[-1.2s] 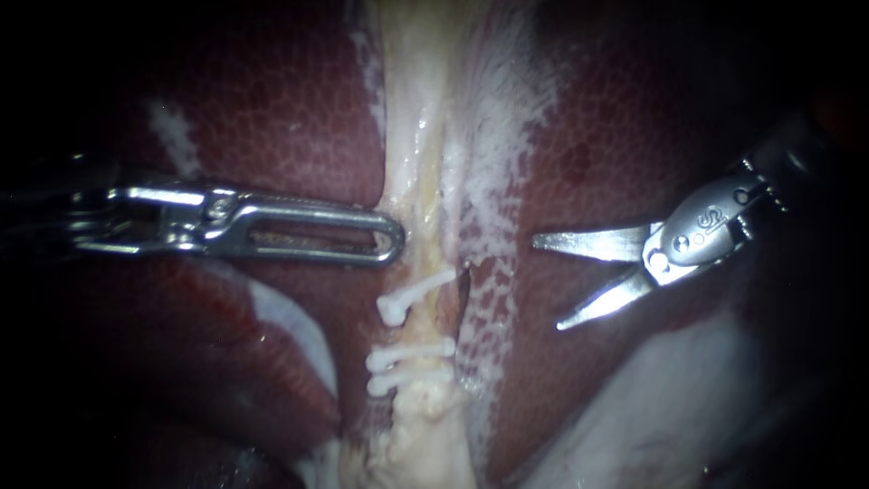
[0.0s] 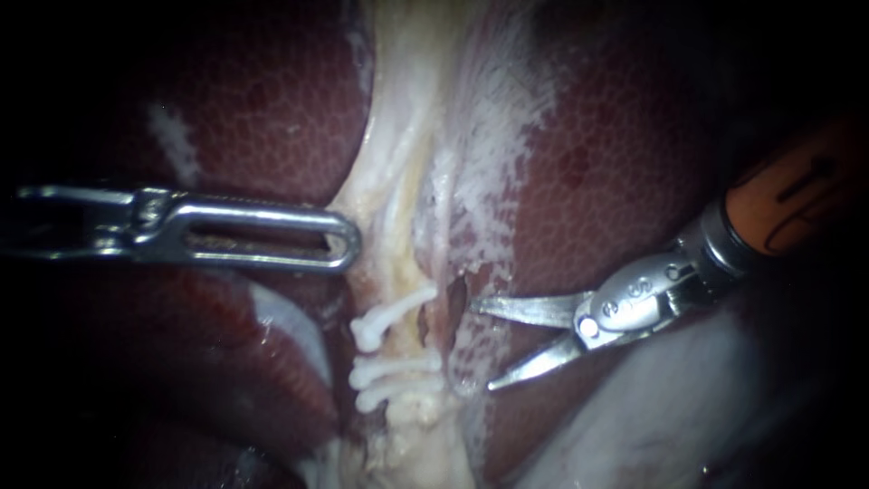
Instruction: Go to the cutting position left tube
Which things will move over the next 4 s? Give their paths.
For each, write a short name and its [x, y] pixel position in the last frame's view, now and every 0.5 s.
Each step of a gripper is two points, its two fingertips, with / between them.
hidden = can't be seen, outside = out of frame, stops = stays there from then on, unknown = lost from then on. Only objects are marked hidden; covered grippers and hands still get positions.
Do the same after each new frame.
right gripper: [470, 304]/[487, 388] [428, 325]/[449, 409] [414, 324]/[425, 404] [414, 322]/[407, 399] [409, 330]/[397, 406] [402, 341]/[389, 415] [392, 348]/[379, 422] [378, 342]/[356, 409] [376, 342]/[352, 406]

